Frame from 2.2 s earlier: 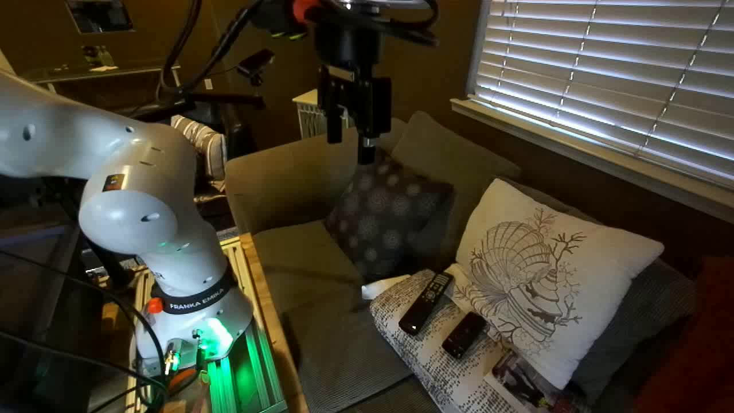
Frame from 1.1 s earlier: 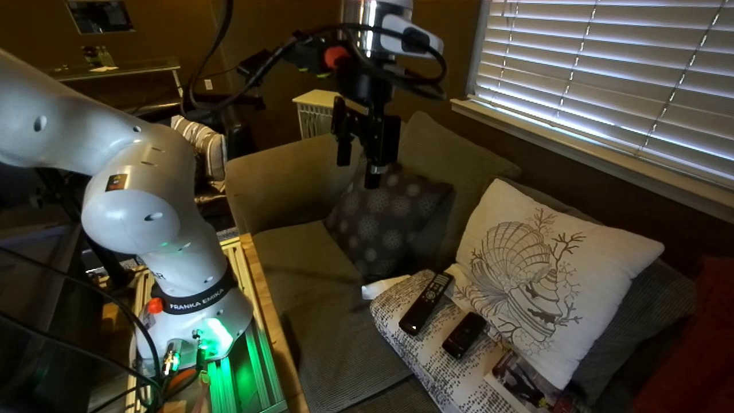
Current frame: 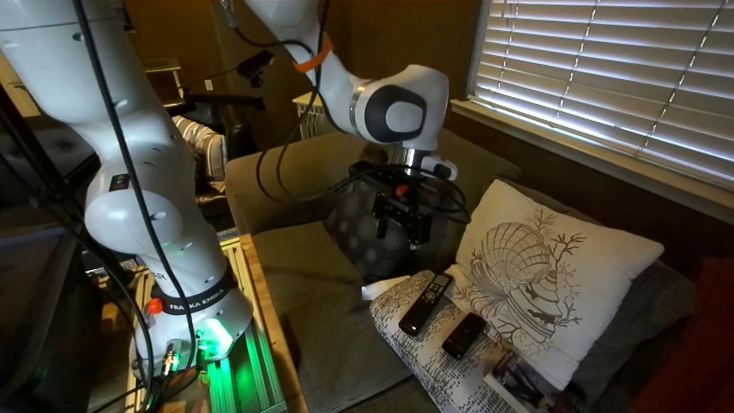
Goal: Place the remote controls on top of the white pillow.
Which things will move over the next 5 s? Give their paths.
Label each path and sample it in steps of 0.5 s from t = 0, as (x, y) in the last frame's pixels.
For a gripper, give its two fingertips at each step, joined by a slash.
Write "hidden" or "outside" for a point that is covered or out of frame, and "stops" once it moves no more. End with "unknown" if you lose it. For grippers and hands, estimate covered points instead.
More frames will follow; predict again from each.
gripper: (409, 256)/(384, 238) (415, 269)/(388, 252) (416, 272)/(389, 255) (424, 280)/(397, 263) (436, 290)/(410, 273) (439, 299)/(413, 282) (440, 304)/(415, 289) (441, 306)/(415, 291) (439, 308)/(415, 292) (438, 307)/(418, 295) (437, 306)/(421, 296)

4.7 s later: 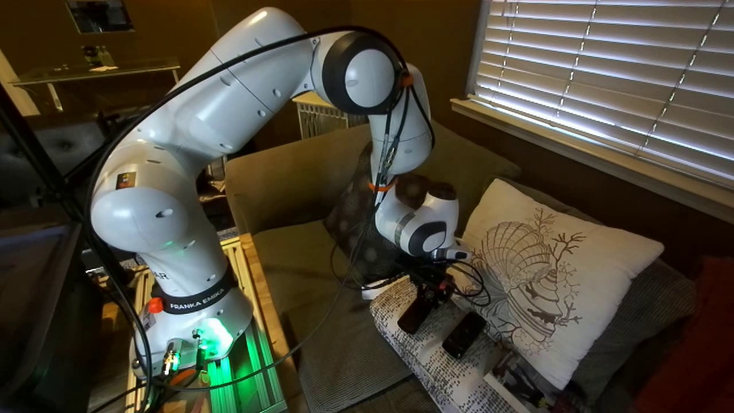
long black remote control: (422, 303) (424, 301) (424, 289) (426, 266) (434, 227) (446, 196) (453, 190) (466, 177) (487, 163) (504, 167) (516, 176)
gripper: (437, 306)/(421, 296) (438, 304)/(422, 295) (439, 292)/(422, 283) (440, 271)/(423, 262) (450, 230)/(432, 221) (463, 201)/(444, 192) (465, 201)/(446, 192) (486, 176)/(467, 168) (507, 164)/(488, 156) (524, 170)/(505, 162) (535, 178)/(517, 169)

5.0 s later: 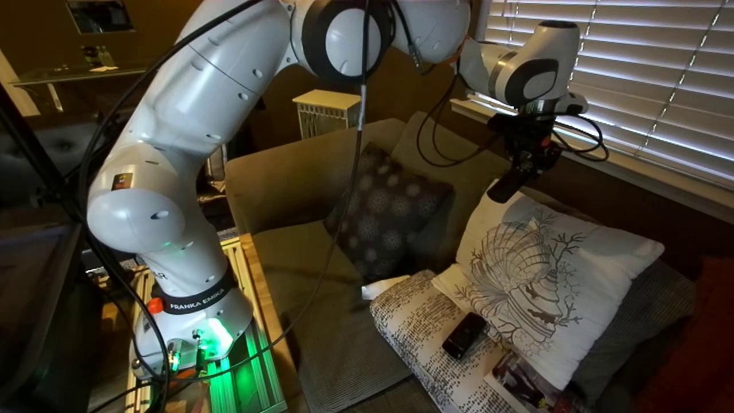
long black remote control: (516, 176) (520, 182) (521, 189) (522, 193) (527, 194) stops
gripper: (535, 178)/(517, 169) (537, 184)/(519, 176) (538, 193)/(520, 184) (539, 196)/(521, 188) (546, 196)/(518, 184) (546, 195)/(518, 184) (549, 190)/(521, 179) (551, 193)/(520, 180) (545, 196)/(513, 182) (534, 206)/(502, 192) (514, 227)/(482, 210)

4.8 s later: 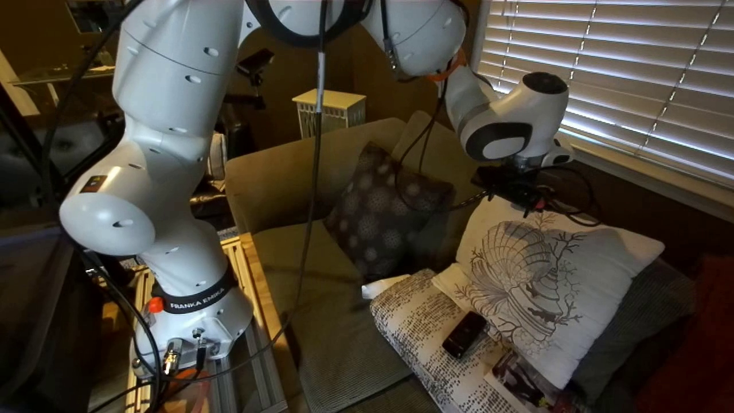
gripper: (524, 217)/(492, 202) (493, 246)/(462, 227) (466, 281)/(438, 257) (475, 297)/(446, 271) (475, 305)/(449, 278) (478, 329)/(453, 301) (481, 339)/(455, 311) (484, 339)/(455, 314) (476, 338)/(448, 315) (483, 341)/(453, 320) (478, 342)/(451, 323)

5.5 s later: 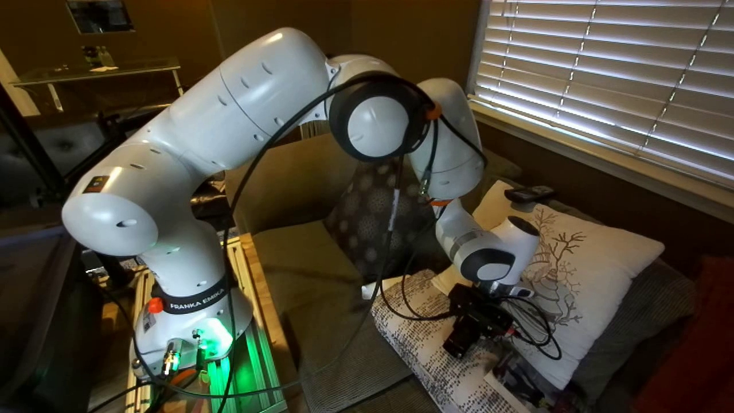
short black remote control: (464, 334) (463, 331) (457, 321) (465, 305) (493, 250) (506, 216) (515, 195) (532, 183) (548, 180) (558, 189) (559, 196)
gripper: (475, 341)/(457, 328) (473, 338)/(455, 325) (467, 331)/(447, 318) (480, 312)/(457, 300) (511, 255)/(486, 245) (530, 201)/(503, 194) (531, 200)/(504, 193) (553, 177)/(525, 171) (569, 179)/(542, 172) (573, 194)/(547, 186) (575, 202)/(550, 193)

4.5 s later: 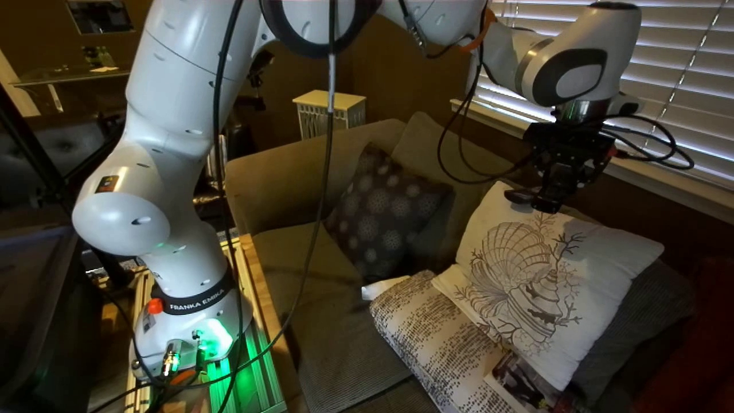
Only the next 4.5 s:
short black remote control: (557, 188) (559, 196) (557, 203) (555, 207) stops
gripper: (573, 193)/(547, 185) (575, 201)/(550, 193) (573, 209)/(550, 200) (570, 211)/(548, 202) (569, 213)/(547, 205) (577, 213)/(545, 201) (584, 210)/(548, 197) (597, 193)/(558, 182) (596, 175)/(555, 163) (585, 172)/(545, 159)

